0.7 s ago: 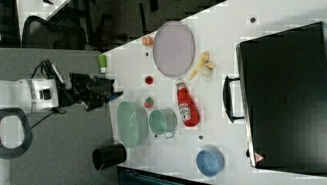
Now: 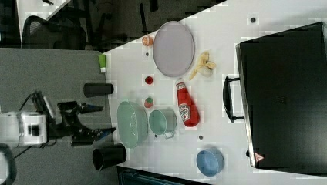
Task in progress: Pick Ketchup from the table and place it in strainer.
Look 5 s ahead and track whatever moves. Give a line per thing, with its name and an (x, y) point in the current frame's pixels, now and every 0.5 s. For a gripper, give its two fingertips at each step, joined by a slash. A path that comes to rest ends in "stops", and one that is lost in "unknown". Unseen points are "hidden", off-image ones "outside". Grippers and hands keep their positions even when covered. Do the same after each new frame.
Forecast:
red ketchup bottle: (188, 105) (188, 105) (188, 105) (188, 105) (188, 105) (182, 107) (175, 109) (167, 112) (143, 111) (122, 113) (115, 122)
robot gripper: (103, 108)/(115, 129) (132, 105)/(142, 115) (157, 103)/(165, 105) (171, 106)/(178, 107) (184, 106)/(190, 108) (183, 108)/(190, 110) (177, 111)/(184, 113) (170, 114)/(177, 116) (144, 115)/(152, 116) (123, 118)/(131, 119) (117, 127)/(124, 128)

